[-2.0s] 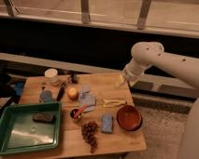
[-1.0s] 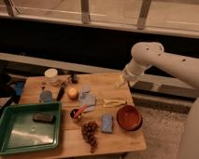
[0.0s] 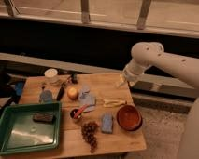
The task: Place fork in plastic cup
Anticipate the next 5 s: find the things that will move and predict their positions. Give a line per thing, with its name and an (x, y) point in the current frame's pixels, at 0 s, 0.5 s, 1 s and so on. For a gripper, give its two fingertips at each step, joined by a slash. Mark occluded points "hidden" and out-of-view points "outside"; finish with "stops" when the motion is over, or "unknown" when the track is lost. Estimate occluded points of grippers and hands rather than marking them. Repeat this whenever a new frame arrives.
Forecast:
robot's right gripper: (117, 86)/(132, 84) (112, 85)/(127, 80) (93, 83)/(108, 76) (77, 82)/(91, 75) (80, 83)/(95, 77) (82, 84)/(96, 78) (66, 80)/(80, 73) (62, 79)/(75, 72) (58, 82)/(72, 75) (53, 82)/(67, 76) (41, 82)/(55, 76)

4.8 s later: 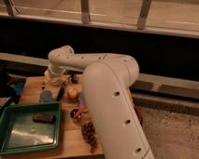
robot's right gripper: (47, 82)/(61, 76) (36, 83)/(51, 76) (36, 83)/(50, 76) (32, 86)/(45, 79) (30, 87)/(44, 80) (32, 87)/(46, 79) (33, 86)/(46, 79) (36, 86)/(49, 81) (36, 88)/(50, 83) stops

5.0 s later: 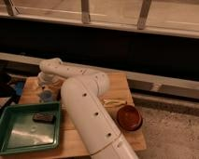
fork: (42, 92) (42, 92) (41, 92) (40, 92) (40, 92) (37, 93) (35, 94) (34, 94) stops
robot's right gripper: (35, 88)/(49, 84) (34, 90)/(47, 86) (32, 93)/(46, 88) (31, 95)/(45, 90) (32, 95)/(44, 91) (38, 94)/(40, 94) (38, 95)/(41, 94) (29, 94)/(43, 89) (24, 91)/(41, 85) (21, 95)/(37, 87) (20, 98)/(36, 90)

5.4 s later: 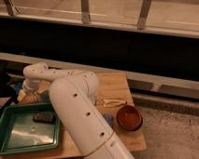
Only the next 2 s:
robot's right gripper: (21, 99)/(36, 90) (25, 97)/(41, 88) (27, 98)/(38, 91) (32, 95)/(34, 93) (31, 96)/(32, 96)

